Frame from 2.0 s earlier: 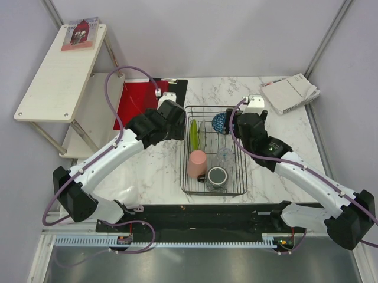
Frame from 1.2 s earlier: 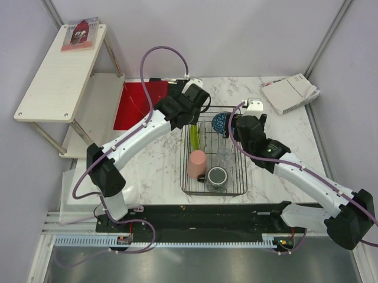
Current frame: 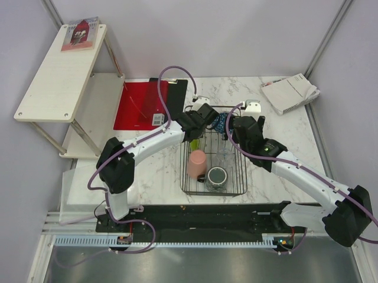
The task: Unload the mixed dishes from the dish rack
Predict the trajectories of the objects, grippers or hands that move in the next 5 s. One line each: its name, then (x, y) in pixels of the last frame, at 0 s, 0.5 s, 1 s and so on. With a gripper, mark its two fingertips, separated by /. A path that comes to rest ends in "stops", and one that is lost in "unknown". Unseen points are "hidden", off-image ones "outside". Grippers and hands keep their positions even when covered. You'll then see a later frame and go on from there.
green plate: (194, 135) (193, 135) (194, 125) (195, 108) (191, 114) (200, 117) (209, 115) (252, 107) (269, 125) (263, 127) (263, 127)
dark grey mug: (216, 179) (209, 180) stops
robot's left gripper: (191, 130)/(192, 130) (188, 130)/(188, 130) (185, 122)/(185, 122) (184, 101)/(184, 101) (174, 112)/(174, 112) (187, 113)/(187, 113) (179, 115)/(191, 112) (155, 123)/(171, 117) (157, 134)/(172, 130) (160, 138)/(174, 134) (162, 134)/(179, 131)
robot's right gripper: (227, 128)/(248, 129) (227, 129)/(248, 129) (227, 129)/(248, 130) (229, 127)/(250, 128) (232, 112)/(248, 114) (211, 112)/(220, 113) (216, 115)/(216, 115) (274, 107)/(274, 107) (278, 129)/(279, 131) (273, 129)/(279, 138) (258, 116)/(267, 125)

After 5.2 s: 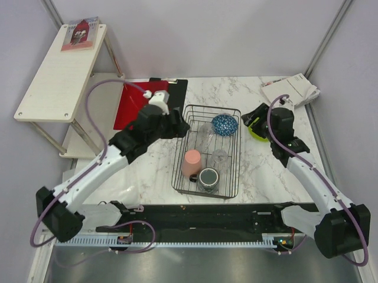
clear plate: (206, 137) hidden hidden hidden (206, 137) (206, 136) hidden hidden hidden (204, 105) (215, 117)
robot's left gripper: (172, 126)/(189, 126) (201, 119)/(216, 127) (202, 123)/(213, 131) (201, 124)/(213, 131) (207, 132)/(218, 140) (204, 138)/(208, 139) (201, 132)/(201, 132) (199, 127)/(199, 127) (198, 109)/(198, 109) (189, 111)/(189, 111) (203, 117)/(203, 117)
robot's right gripper: (244, 117)/(254, 123) (251, 118)/(263, 124) (251, 120)/(263, 126) (250, 120)/(262, 126) (250, 121)/(262, 126) (250, 122)/(262, 128) (250, 122)/(262, 127) (248, 128)/(260, 134) (247, 128)/(259, 134) (242, 116)/(252, 120) (229, 112)/(236, 115)

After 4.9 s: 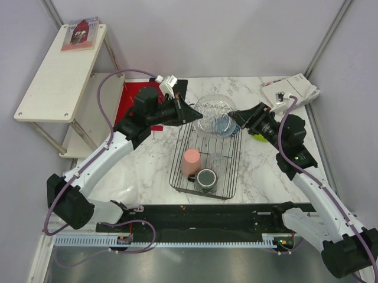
clear plate: (214, 116) (217, 120) (256, 117) (264, 126) stops
pink cup: (191, 163) (191, 163) (191, 163) (191, 163) (191, 163) (191, 163) (191, 163) (191, 163) (191, 162) (188, 162) (183, 164)
wire dish rack: (207, 152) (207, 152) (207, 152) (207, 152) (207, 152) (207, 152) (207, 152) (207, 152) (207, 151) (204, 150) (197, 150)
blue patterned bowl: (226, 125) (226, 125) (226, 125) (226, 125) (226, 125) (226, 125) (226, 125) (226, 125) (225, 125) (219, 123) (209, 122)
clear drinking glass: (217, 163) (217, 163) (217, 163) (217, 163) (217, 163) (217, 163) (217, 163) (217, 163) (217, 162) (214, 160) (207, 160)
robot's left gripper: (202, 116)/(202, 116) (198, 120)/(207, 119) (165, 115)/(180, 112) (154, 125)/(169, 122) (156, 131)/(172, 128) (159, 133)/(174, 130) (160, 141)/(177, 136) (164, 142)/(181, 137) (174, 143)/(178, 142) (176, 142)/(176, 142) (164, 145)/(164, 145)
robot's right gripper: (230, 113)/(237, 116) (229, 117)/(229, 117) (272, 118)/(272, 118) (276, 136)/(276, 136) (274, 128)/(276, 130) (277, 125)/(285, 136) (253, 131)/(262, 139) (237, 136)/(247, 141) (234, 144)/(236, 144) (232, 140)/(233, 140) (220, 139)/(221, 139)

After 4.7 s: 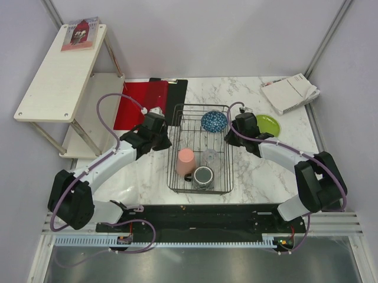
pink cup: (185, 163) (180, 165) (181, 165) (181, 165) (181, 165) (181, 163) (179, 143) (186, 132) (193, 125) (193, 127) (219, 108)
blue patterned bowl: (214, 121) (206, 123) stops
robot's left gripper: (170, 143)/(170, 143) (158, 145)/(166, 143) (148, 135)/(167, 131) (162, 139)/(182, 141) (167, 151)/(188, 156) (175, 157)/(188, 161) (166, 138)/(182, 142) (167, 122)/(177, 122) (181, 120)/(181, 119) (182, 123)/(181, 122) (172, 126)/(179, 122)
robot's right gripper: (226, 139)/(226, 139) (217, 137)/(224, 139) (227, 131)/(239, 134) (237, 120)/(248, 123) (233, 129)/(244, 132) (230, 132)/(242, 134) (231, 131)/(241, 133) (219, 126)/(226, 127) (212, 128)/(216, 127) (202, 128)/(204, 128) (231, 113)/(231, 113)

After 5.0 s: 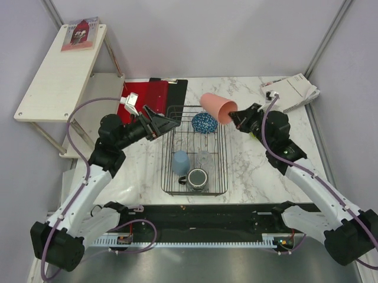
pink cup: (219, 108) (251, 97) (248, 95) stops
light blue cup: (181, 163) (181, 163) (181, 163) (181, 163) (181, 163) (181, 163) (181, 163) (181, 163) (181, 163) (183, 142) (186, 131)
robot's left gripper: (172, 126)/(179, 122) (160, 139)/(172, 131) (159, 142)/(171, 133) (159, 143)/(172, 134) (160, 146)/(173, 137) (160, 145)/(172, 137) (167, 145)/(184, 145) (169, 153)/(188, 156) (175, 156)/(186, 158) (172, 138)/(184, 141) (163, 121)/(170, 120)
robot's right gripper: (231, 113)/(231, 113) (259, 105)/(259, 105) (253, 100)/(253, 100) (256, 99)/(257, 99) (253, 95)/(259, 100) (246, 87)/(253, 94) (209, 125)/(220, 125) (209, 131)/(220, 130) (209, 133)/(220, 132) (209, 131)/(225, 130) (217, 128)/(231, 129)

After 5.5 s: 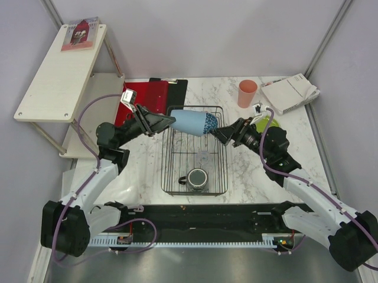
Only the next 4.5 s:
light blue cup: (188, 122) (188, 127) (188, 127) (219, 106) (244, 105) (242, 93) (240, 99) (239, 81) (247, 76) (252, 75)
robot's left gripper: (177, 119)/(175, 118) (177, 124)/(175, 123) (177, 125)/(175, 124) (165, 127)/(172, 118) (157, 143)/(168, 130) (156, 146)/(168, 133) (157, 148)/(168, 135) (158, 150)/(169, 136) stops
robot's right gripper: (211, 130)/(220, 128) (205, 128)/(211, 124) (197, 127)/(197, 127) (230, 108)/(230, 108) (260, 107)/(260, 107) (252, 96)/(252, 96) (249, 106)/(249, 106) (247, 91)/(247, 91) (261, 79)/(261, 79) (261, 82)/(261, 82)

